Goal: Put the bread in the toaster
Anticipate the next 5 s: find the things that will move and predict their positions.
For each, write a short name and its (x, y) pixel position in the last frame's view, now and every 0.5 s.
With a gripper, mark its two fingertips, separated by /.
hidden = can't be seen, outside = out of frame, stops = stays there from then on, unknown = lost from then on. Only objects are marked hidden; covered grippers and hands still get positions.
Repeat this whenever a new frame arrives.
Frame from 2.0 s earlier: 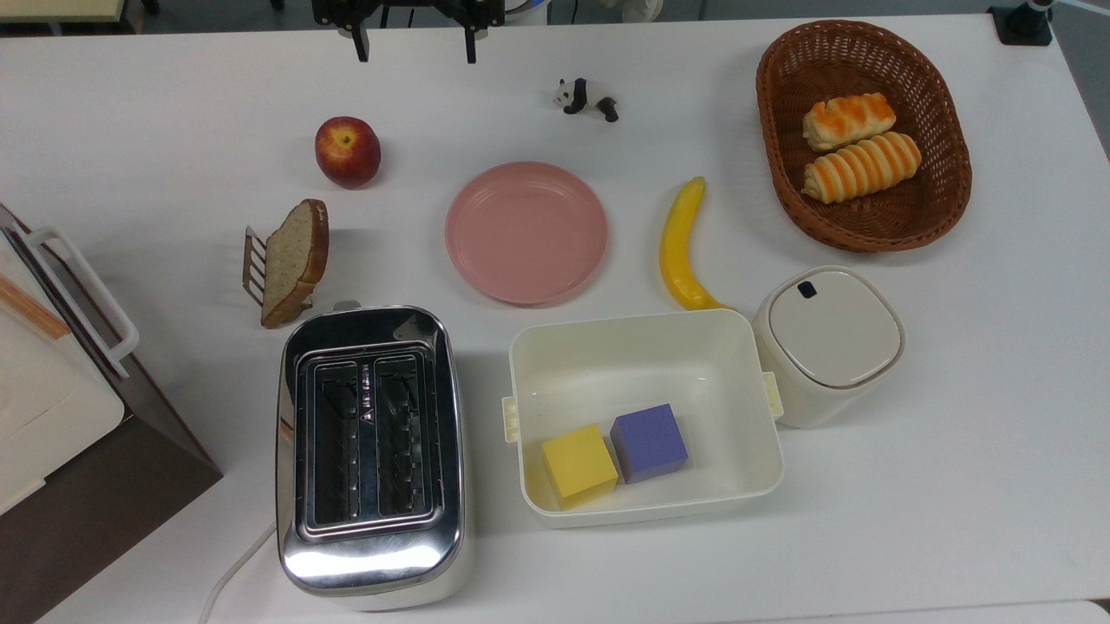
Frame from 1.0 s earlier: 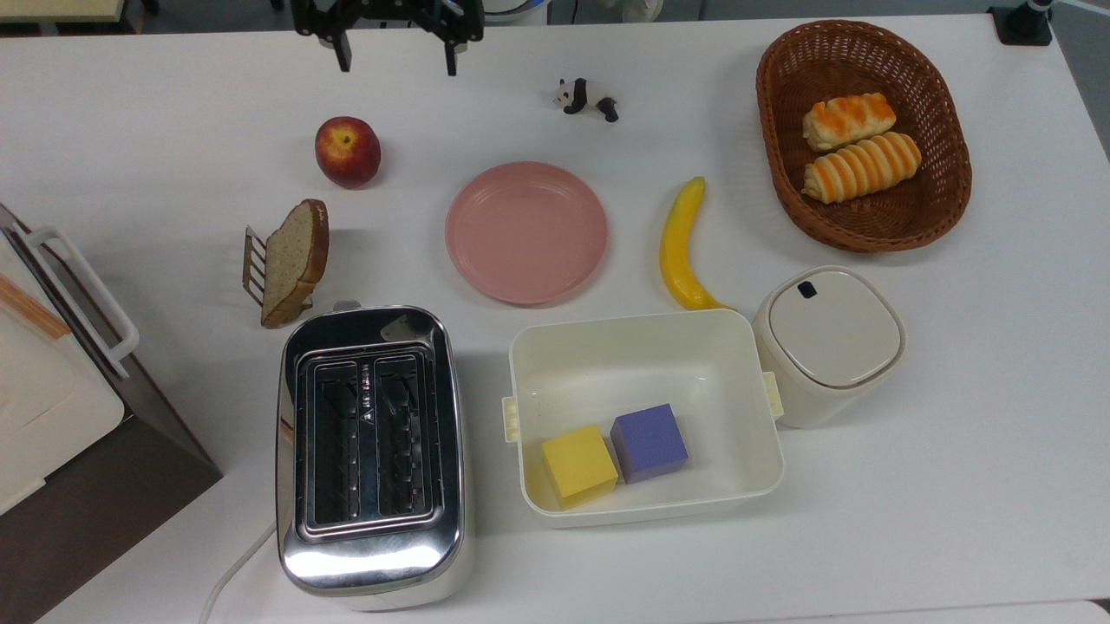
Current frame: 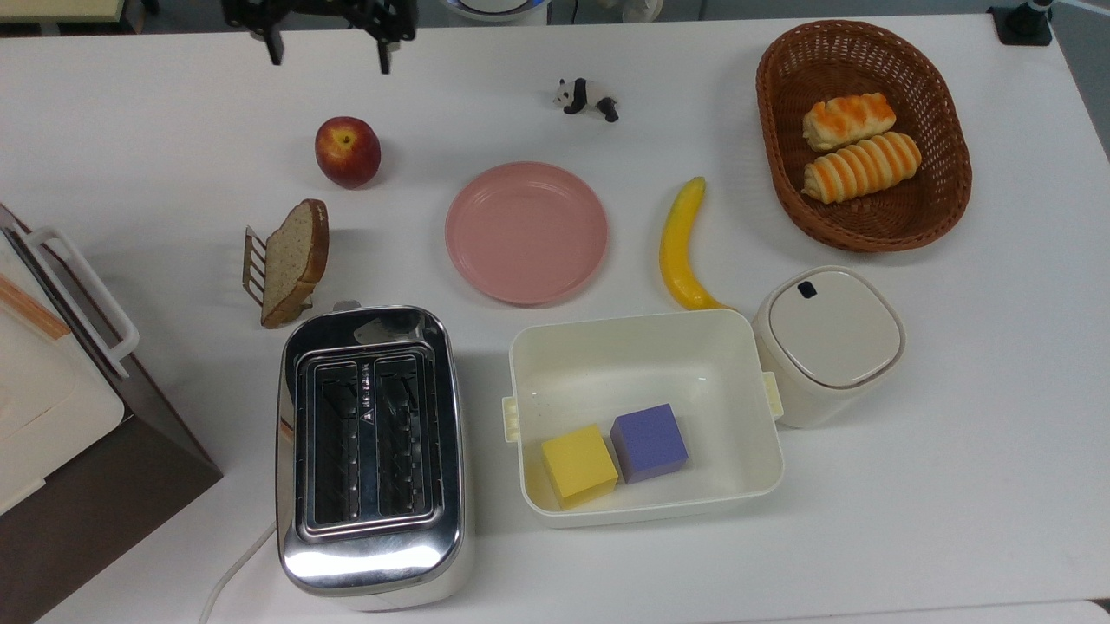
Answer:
slice of brown bread: (295, 262) (295, 262) (295, 262) (295, 262) (294, 264) (269, 259) (257, 244) (302, 231) (329, 276) (367, 369) (396, 418)
gripper: (282, 59)/(381, 68) (231, 107)/(325, 118) (261, 165)/(343, 170) (282, 214)/(351, 218) (318, 229)/(334, 231) (276, 222)/(285, 224) (270, 185)/(279, 187) (309, 163)/(319, 164) (347, 203)/(357, 204) (383, 291)/(394, 293) (420, 349)/(429, 350)

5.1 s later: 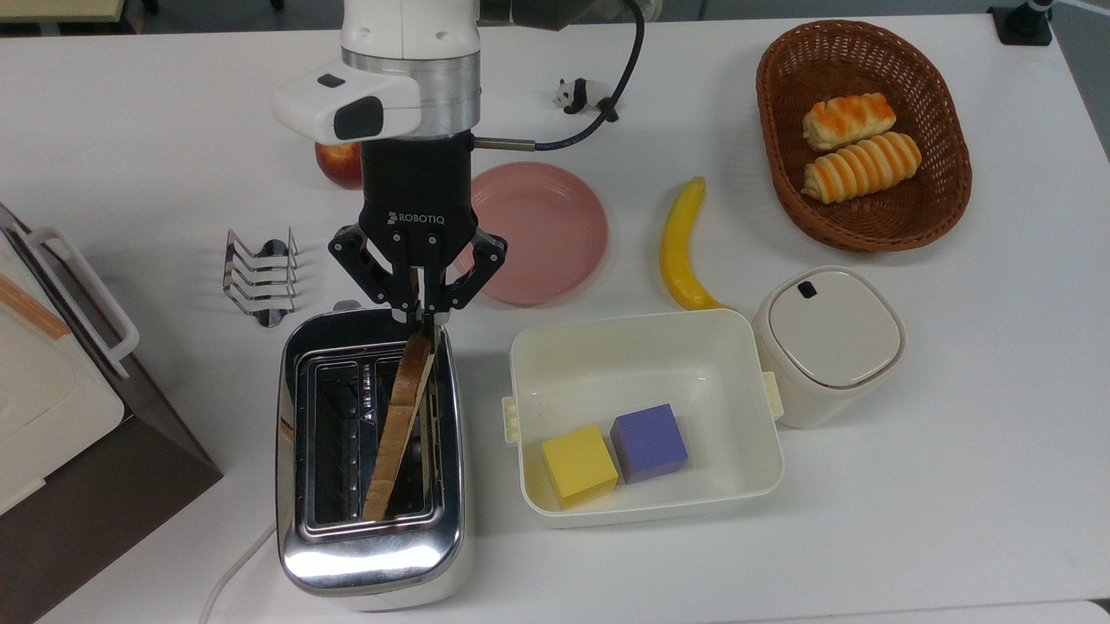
slice of brown bread: (399, 423) (417, 387) (442, 387) (441, 387) (441, 387) (440, 388) (425, 390) (407, 391) (399, 385) (394, 384) (395, 411)
gripper: (419, 349)/(429, 349) (431, 312)/(461, 311) (394, 289)/(495, 289) (381, 293)/(484, 293) (414, 298)/(514, 289) (406, 318)/(486, 310) (434, 325)/(451, 325) (388, 324)/(405, 325) (419, 316)/(432, 317) (405, 317)/(418, 318) (406, 343)/(418, 344)

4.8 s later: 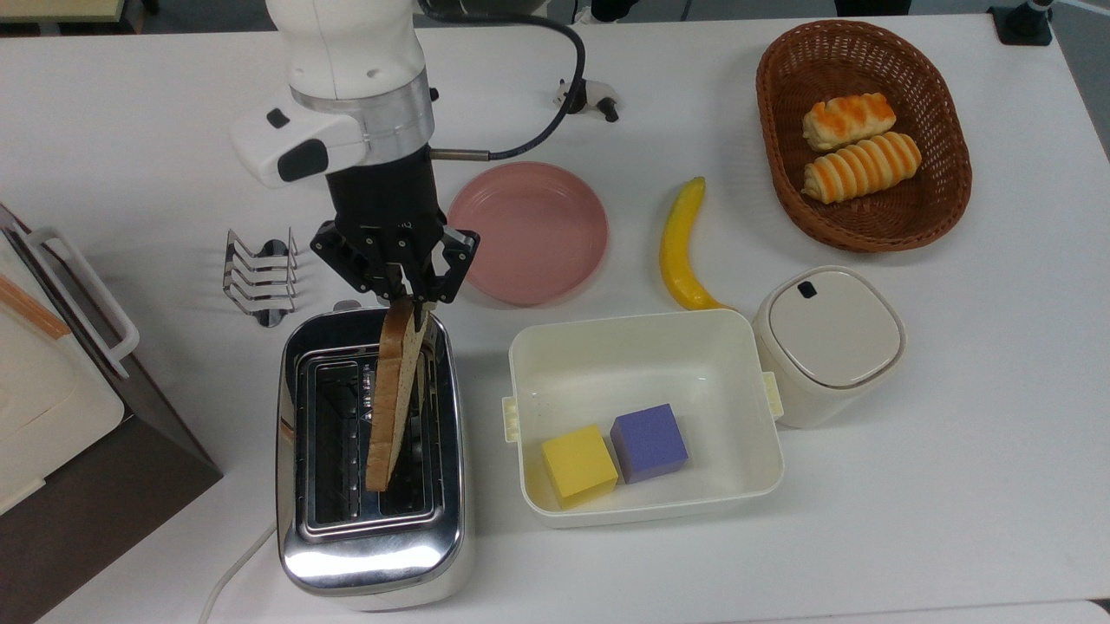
slice of brown bread: (395, 393) (396, 430) (397, 430) (397, 430) (404, 430) (408, 395) (401, 353) (397, 395) (395, 425) stops
gripper: (408, 326)/(420, 327) (402, 363)/(414, 365) (362, 364)/(445, 374) (322, 368)/(429, 380) (376, 396)/(443, 401) (399, 368)/(415, 370) (397, 310)/(412, 312) (385, 325)/(443, 334) (359, 330)/(458, 350) (344, 267)/(447, 294) (351, 120)/(449, 146)

